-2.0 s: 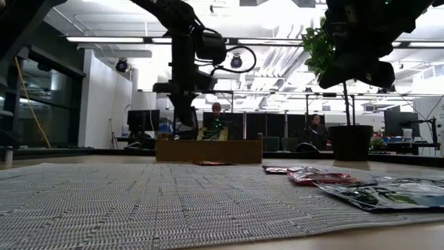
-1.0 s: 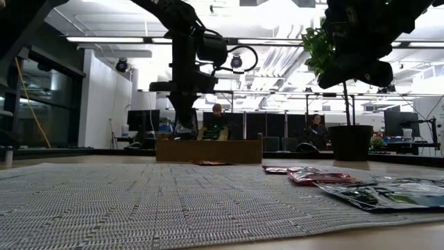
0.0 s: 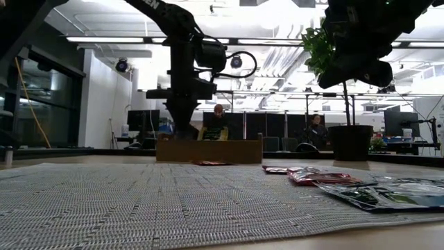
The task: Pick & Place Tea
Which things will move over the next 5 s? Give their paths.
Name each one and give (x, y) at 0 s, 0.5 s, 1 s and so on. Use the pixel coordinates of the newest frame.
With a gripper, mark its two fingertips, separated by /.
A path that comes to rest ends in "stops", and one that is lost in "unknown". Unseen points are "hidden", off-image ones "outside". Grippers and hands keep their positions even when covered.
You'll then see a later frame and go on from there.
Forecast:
silver and green foil tea packet: (387, 194) (387, 194) (387, 194) (387, 194) (387, 194) (387, 194) (387, 194) (386, 194) (377, 194) (366, 191) (354, 189)
robot's left gripper: (183, 130)/(180, 130) (182, 122)/(176, 125) (192, 106)/(188, 106) (215, 87)/(213, 85) (240, 97)/(242, 91) (271, 142)/(281, 133) (279, 139)/(292, 127) (285, 135)/(299, 122) (302, 144)/(323, 123) (301, 183)/(325, 168) (286, 189)/(308, 178)
robot's right gripper: (320, 87)/(320, 87) (339, 94)/(339, 94) (389, 79)/(389, 79) (415, 77)/(415, 77) outside (440, 144)/(440, 144) (421, 157)/(421, 157) (439, 204)/(439, 204) (411, 217)/(411, 217) (394, 210)/(394, 210) (387, 222)/(387, 222)

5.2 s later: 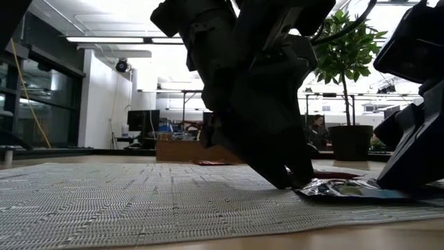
silver and green foil tea packet: (351, 189) (350, 189) (336, 186) (325, 184) (322, 184) (281, 163) (193, 132) (163, 126) (168, 124) (178, 122) (186, 125)
red foil tea packet: (325, 177) (323, 177) (316, 175) (309, 172) (308, 172) (301, 159) (275, 173) (269, 177) stops
robot's left gripper: (284, 190)/(306, 179) (283, 190)/(305, 178) (288, 189)/(311, 176) (289, 188)/(310, 176) (298, 184)/(299, 183) (261, 169)/(261, 169) (177, 118)/(177, 118) (152, 117)/(152, 117) (159, 115)/(159, 115) (176, 112)/(176, 112) (183, 116)/(183, 116)
robot's right gripper: (384, 220)/(384, 220) (380, 218)/(380, 218) (351, 205)/(351, 205) (341, 204)/(341, 204) (341, 202)/(341, 202) (341, 117)/(341, 117) (337, 104)/(337, 104) (311, 110)/(311, 110) (290, 115)/(290, 115) (285, 117)/(285, 117) (285, 117)/(285, 117)

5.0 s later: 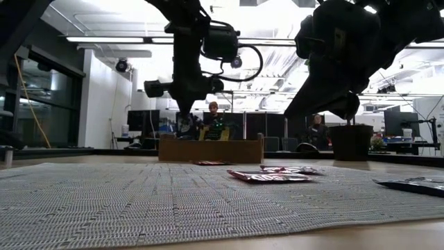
silver and green foil tea packet: (186, 125) (183, 126) (182, 130) (182, 133) stops
robot's left gripper: (183, 116)/(183, 116) (181, 118)/(181, 118) (179, 123)/(179, 123) (183, 123)/(176, 124) (185, 111)/(173, 113) (198, 91)/(189, 95) (209, 86)/(202, 88) (255, 53)/(255, 53) (316, 42)/(327, 29) (343, 62)/(344, 61) (418, 59)/(418, 59)
robot's right gripper: (285, 117)/(285, 117) (285, 117)/(285, 117) (286, 117)/(286, 117) (286, 117)/(286, 117) (286, 117)/(286, 117) (290, 111)/(290, 111) (350, 73)/(350, 73) (421, 76)/(421, 76) outside outside outside

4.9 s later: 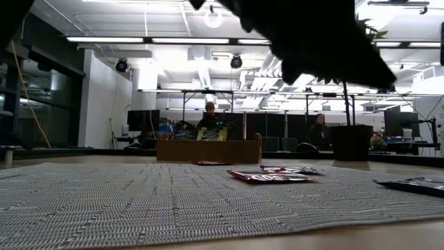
dark silver foil tea packet: (423, 186) (423, 186) (423, 186) (423, 186) (420, 186) (418, 185) (416, 185) (416, 185) (412, 183) (407, 181) (408, 185)
robot's left gripper: (394, 70)/(394, 70) (416, 91)/(416, 91) (423, 112)/(423, 112) (429, 141)/(429, 141) (410, 165)/(410, 165) (410, 198)/(410, 198) (373, 202)/(373, 202) (372, 202)/(372, 202) (366, 208)/(366, 208) stops
robot's right gripper: outside outside outside outside outside outside outside (432, 161)/outside (425, 183)/outside (420, 169)/outside (426, 149)/(441, 163)

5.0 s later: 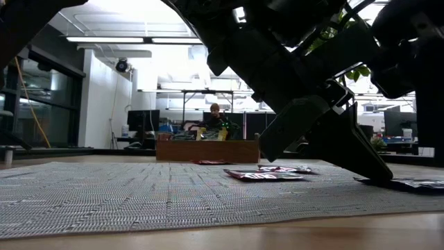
dark silver foil tea packet: (408, 185) (408, 185) (408, 185) (408, 185) (408, 184) (407, 182) (407, 182) (405, 174) (403, 164) (393, 128) (361, 63)
robot's left gripper: (367, 208)/(367, 208) (366, 208)/(366, 208) (366, 209)/(366, 209) (366, 209)/(366, 209) (366, 209)/(366, 209) (366, 209)/(366, 209) (366, 208)/(366, 208) (368, 182)/(368, 182) (343, 160)/(343, 160) (317, 124)/(316, 124) (288, 51)/(288, 51)
robot's right gripper: (426, 149)/(441, 163) outside (432, 173)/outside outside (430, 172)/outside (421, 166)/outside (436, 179)/(438, 180) (435, 181)/(435, 181) (438, 181)/(438, 181) (423, 127)/(423, 127) (373, 53)/(373, 53)

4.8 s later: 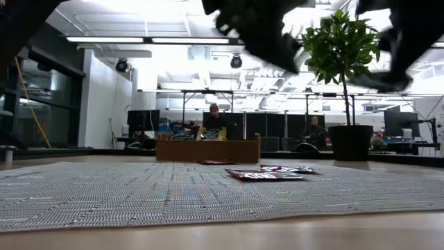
dark silver foil tea packet: (378, 82) (334, 35) (312, 39) (291, 43) (277, 41) (269, 42) (269, 44) (268, 44) (245, 68) (218, 97) (192, 110)
robot's left gripper: (296, 80)/(296, 80) (271, 33)/(271, 33) (271, 28)/(270, 19) (269, 49)/(273, 21) (269, 47)/(273, 17) (269, 48)/(273, 22) (269, 40)/(270, 36) (269, 39)/(269, 39) (260, 62)/(260, 62) (220, 90)/(220, 90) (194, 100)/(194, 100)
robot's right gripper: (394, 82)/(394, 82) (347, 36)/(347, 36) (317, 45)/(317, 45) (303, 38)/(303, 38) (285, 38)/(285, 38) (280, 39)/(280, 39) (281, 41)/(281, 41) (281, 41)/(281, 41) (307, 30)/(308, 31) (343, 40)/(344, 43) (339, 47)/(341, 54)

